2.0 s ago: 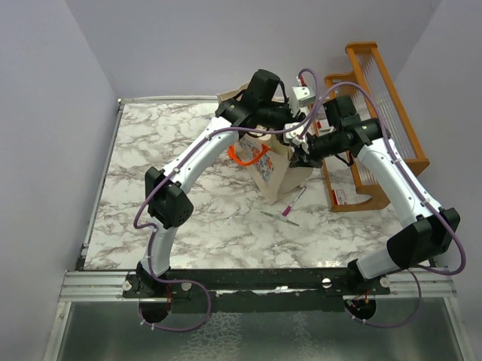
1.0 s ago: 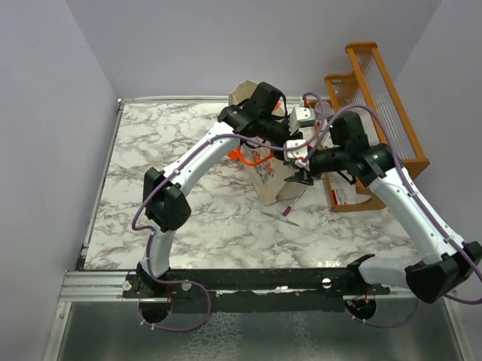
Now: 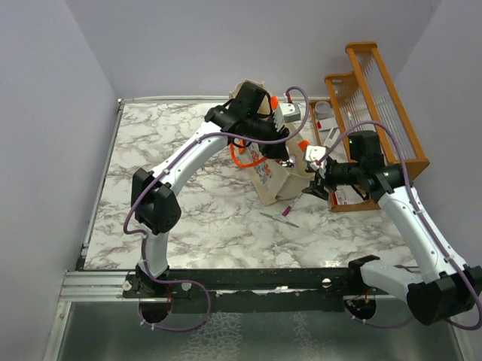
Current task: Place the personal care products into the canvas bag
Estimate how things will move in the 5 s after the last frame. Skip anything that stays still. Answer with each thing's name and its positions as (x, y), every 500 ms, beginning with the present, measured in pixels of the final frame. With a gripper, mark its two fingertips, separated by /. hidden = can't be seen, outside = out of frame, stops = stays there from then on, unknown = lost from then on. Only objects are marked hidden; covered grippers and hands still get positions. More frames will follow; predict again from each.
clear bottle with silver top: (285, 168) (282, 162) (279, 156) (277, 156) (271, 148) (259, 129) (226, 128) (199, 188) stops
left gripper: (291, 160)/(280, 164) (289, 154)/(277, 158) (286, 147)/(274, 150) (285, 146)/(272, 150) (278, 135)/(265, 141) (264, 113)/(251, 120) (234, 111)/(225, 124) (206, 176)/(192, 184) (208, 172)/(195, 187) (210, 167)/(198, 189) (241, 140)/(232, 175)
right gripper: (302, 191)/(306, 171) (298, 175)/(300, 164) (294, 161)/(294, 156) (289, 161)/(290, 156) (286, 164)/(287, 156) (286, 170)/(287, 156) (288, 170)/(292, 143) (284, 157)/(292, 135) (283, 153)/(296, 147) (282, 150)/(300, 160) (279, 153)/(297, 161)

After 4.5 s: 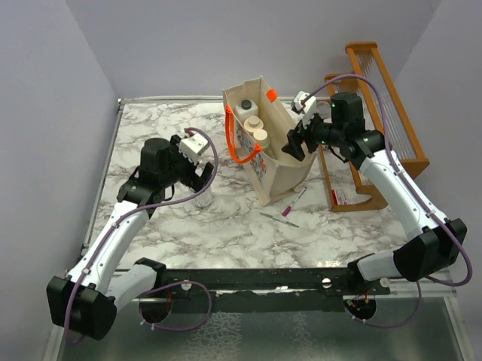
left gripper: (210, 167)/(198, 190) (241, 140)/(232, 175) (273, 113)/(267, 161) (278, 141)/(271, 174) (278, 168)/(270, 186) (272, 179)/(267, 191) stops
right gripper: (282, 150)/(300, 160) (279, 153)/(297, 161) (276, 157)/(294, 162) (282, 165)/(300, 170) (286, 172)/(302, 179) (278, 170)/(294, 176) (270, 169)/(286, 176) (264, 170)/(279, 177) (261, 171)/(276, 179) stops

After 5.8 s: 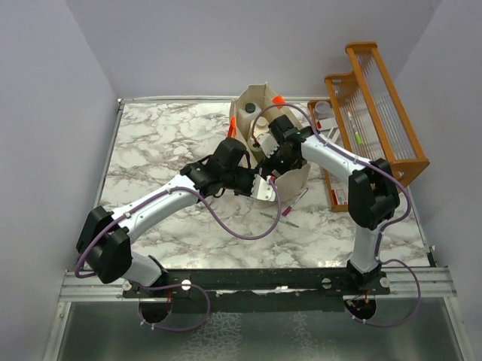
right gripper: (259, 169)/(276, 178) (264, 170)/(282, 168) (267, 171)/(287, 159) (270, 174)/(288, 162) (273, 177)/(290, 165) (270, 180)/(286, 175) (266, 180)/(283, 177) (268, 179)/(285, 174) (270, 178)/(287, 171) (272, 174)/(287, 168) (274, 169)/(286, 166)

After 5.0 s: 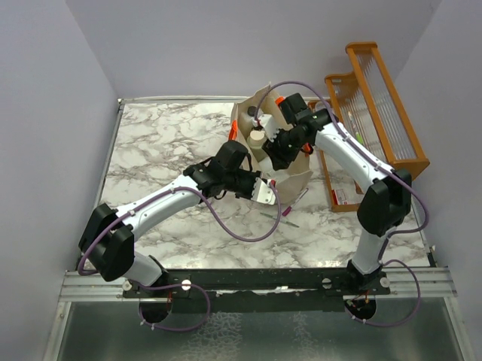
right gripper: (274, 168)/(286, 166) (280, 185)/(295, 184) (278, 189)/(293, 185) (270, 184)/(287, 178) (265, 182)/(284, 178) (265, 182)/(284, 178) (265, 181)/(283, 179) (263, 178)/(281, 179) (263, 176)/(281, 176) (264, 175)/(283, 171) (266, 174)/(285, 166)

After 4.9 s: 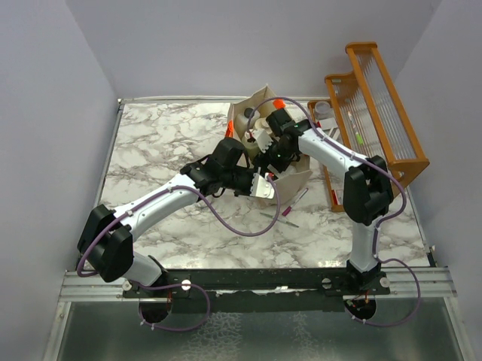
white bottle with dark cap: (276, 168) (275, 165) (275, 161) (272, 150) (268, 140) (264, 129) (262, 133) (261, 146) (262, 149) (263, 150) (261, 145)
left gripper: (271, 177)/(268, 186) (271, 177)/(268, 186) (271, 178)/(268, 187) (266, 160)/(267, 190) (256, 146)/(260, 187) (243, 133)/(250, 178) (234, 128)/(243, 169) (232, 128)/(240, 162) (243, 135)/(244, 161) (246, 138)/(246, 160) (243, 135)/(243, 157)
right gripper: (266, 174)/(285, 167) (269, 173)/(286, 161) (269, 171)/(286, 156) (266, 159)/(284, 145) (264, 150)/(281, 134) (261, 141)/(277, 123) (259, 145)/(275, 126) (257, 156)/(274, 137) (256, 161)/(273, 140) (257, 162)/(274, 141) (258, 154)/(273, 135)

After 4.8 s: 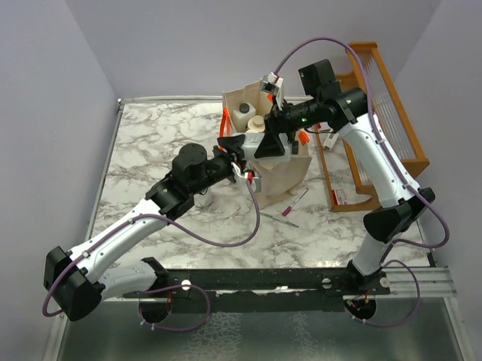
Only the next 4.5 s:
white bottle with dark cap: (263, 147) (259, 142) (256, 137) (254, 133) (254, 132) (255, 131) (255, 129) (255, 127) (265, 124) (276, 121)
left gripper: (245, 136)/(245, 158) (239, 134)/(241, 155) (234, 131)/(237, 152) (231, 129)/(234, 150) (231, 128)/(235, 150) (232, 127)/(236, 149) (233, 126)/(237, 149) (234, 125)/(239, 149) (234, 124)/(243, 152) (231, 126)/(244, 153)
right gripper: (255, 157)/(273, 138) (261, 150)/(274, 132) (267, 142)/(275, 127) (269, 139)/(275, 123) (267, 137)/(274, 122) (265, 134)/(273, 120) (264, 132)/(273, 118) (266, 127)/(275, 113) (274, 115)/(284, 101) (279, 106)/(290, 90)

